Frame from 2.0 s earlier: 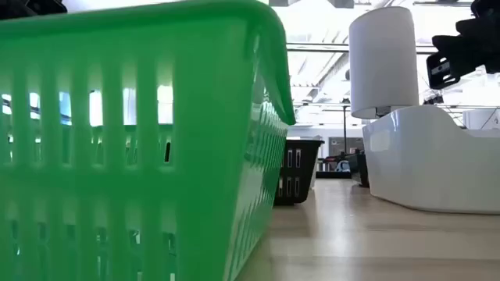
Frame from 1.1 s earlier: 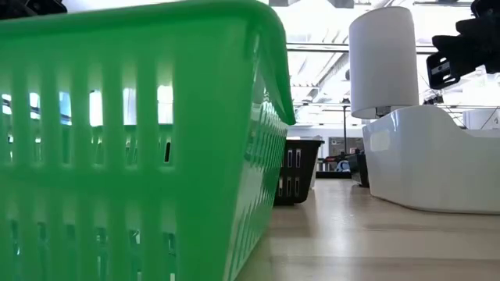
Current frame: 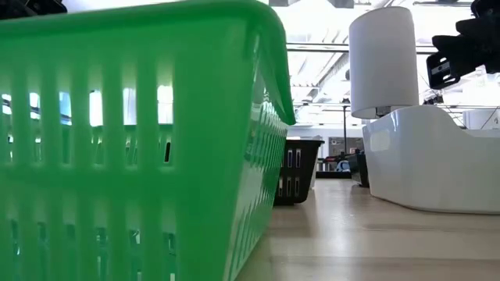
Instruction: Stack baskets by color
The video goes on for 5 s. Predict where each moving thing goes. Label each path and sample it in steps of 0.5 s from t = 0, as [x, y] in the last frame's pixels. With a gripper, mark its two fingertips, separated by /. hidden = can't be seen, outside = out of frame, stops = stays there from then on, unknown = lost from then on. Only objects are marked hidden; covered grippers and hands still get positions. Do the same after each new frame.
robot's left gripper: [101, 37]/[78, 19] [101, 37]/[78, 19] [101, 37]/[78, 19] [101, 37]/[78, 19] [101, 37]/[78, 19] [101, 37]/[78, 19] [102, 33]/[80, 19] [102, 34]/[80, 18] [102, 37]/[81, 15] [109, 43]/[94, 22] [109, 43]/[94, 22]
robot's right gripper: [455, 29]/[436, 41] [455, 29]/[436, 41] [455, 29]/[436, 41] [455, 29]/[436, 41] [455, 29]/[436, 41] [455, 29]/[436, 41] [454, 30]/[434, 41] [453, 28]/[434, 42] [453, 12]/[434, 28] outside/[435, 5] outside

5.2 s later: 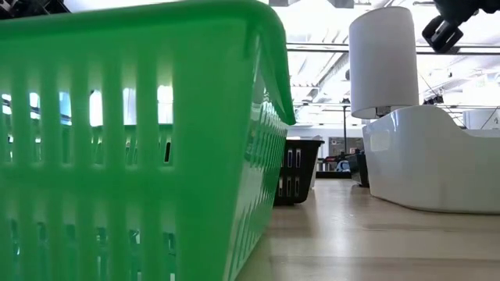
white plastic basket: [447, 160] [447, 160] [447, 160] [447, 160] [447, 160] [447, 159] [444, 146] [409, 96] [329, 56] [270, 66] [265, 98]
robot's right gripper: outside outside/[422, 4] [480, 26]/[462, 45] outside/[484, 103] outside outside [482, 159]/[482, 159] [407, 89]/[407, 89] [319, 58]/[319, 58] [269, 60]/[269, 60] [268, 101]/[268, 101]

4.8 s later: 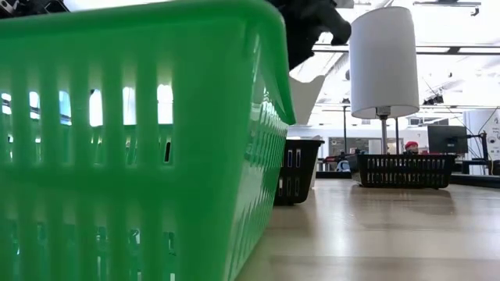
white plastic basket: [264, 92] [266, 108] [267, 125] [267, 127] [269, 143] [270, 150] stops
robot's left gripper: [111, 45]/[96, 25] [111, 45]/[96, 25] [111, 45]/[96, 25] [111, 45]/[96, 25] [111, 45]/[96, 25] [120, 51]/[110, 37] [122, 41]/[117, 31] [139, 26]/[140, 21] [141, 63]/[138, 64] [138, 102]/[132, 106] [135, 120]/[129, 126]
robot's right gripper: [263, 87]/[263, 87] [268, 104]/[268, 104] [269, 125]/[269, 125] [269, 125]/[269, 125] [271, 123]/[265, 122] [274, 89]/[271, 89] [284, 50]/[284, 50] [294, 44]/[293, 45] [305, 49]/[303, 51] [312, 53]/[310, 54] [312, 53]/[310, 54]

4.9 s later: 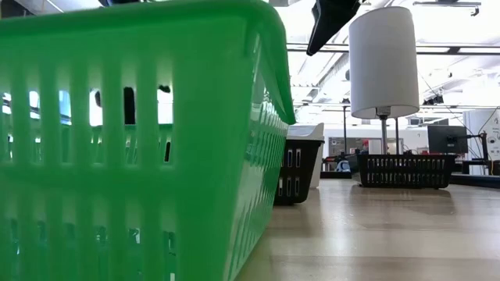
white plastic basket: hidden hidden hidden hidden hidden [160, 113] [172, 94] [184, 74] [184, 71] [184, 68] [184, 66]
robot's left gripper: [135, 118]/[130, 123] [132, 128]/[126, 133] [133, 138]/[129, 141] [131, 142]/[131, 142] [147, 124]/[147, 124] [175, 87]/[175, 87] [202, 34]/[202, 34] [224, 1]/[224, 1] [206, 14]/[206, 14] [190, 13]/[190, 13] [184, 21]/[184, 21]
robot's right gripper: [312, 53]/[310, 54] [312, 53]/[310, 54] [313, 53]/[311, 55] [313, 53]/[311, 55] [310, 54]/[311, 56] [317, 57]/[321, 57] [332, 64]/[338, 62] [341, 74]/[346, 70] [330, 84]/[336, 85] [292, 98]/[297, 100] [276, 118]/[277, 118]

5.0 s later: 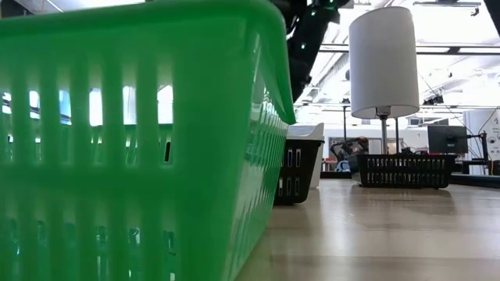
black slotted basket: [266, 172] [266, 172] [266, 172] [270, 172] [274, 172] stops
white plastic basket: [184, 66] [184, 66] hidden hidden hidden hidden [188, 71] hidden hidden hidden [209, 113]
robot's left gripper: [184, 21]/[184, 21] [182, 23]/[182, 23] [177, 29]/[177, 29] [176, 32]/[176, 32] [176, 32]/[176, 32] [177, 31]/[177, 31] [185, 21]/[185, 21] outside [230, 12]/[230, 12] [240, 42]/[240, 42] [241, 69]/[241, 69]
robot's right gripper: [276, 118]/[277, 118] [249, 116]/[247, 116] [230, 127]/[229, 125] [220, 140]/[218, 137] [225, 138]/[227, 136] [228, 127]/[230, 126] [261, 73]/[263, 74] [294, 33]/[296, 35] [313, 39]/[316, 40] [315, 40]/[318, 41] [322, 44]/[325, 45]

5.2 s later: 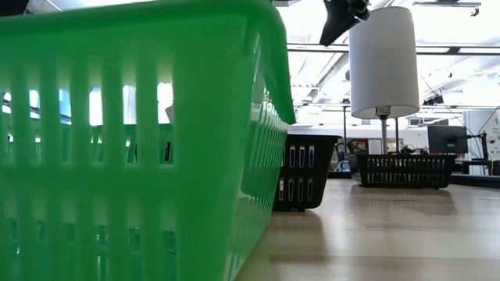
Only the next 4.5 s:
white plastic basket: [209, 113] [206, 116] [205, 119] [205, 133] [205, 139] stops
robot's left gripper: [239, 83]/[239, 83] [237, 72]/[237, 72] [228, 71]/[228, 71] [220, 103]/[220, 103] [224, 106]/[222, 106] [219, 102]/[210, 102] [216, 52]/[210, 48] outside outside outside
robot's right gripper: [322, 44]/[325, 45] [322, 44]/[325, 45] [322, 44]/[325, 46] [325, 47]/[328, 48] [326, 48]/[329, 49] [327, 48]/[330, 49] [327, 47]/[329, 49] [318, 51]/[320, 52] [304, 70]/[306, 69] [290, 98]/[287, 96]

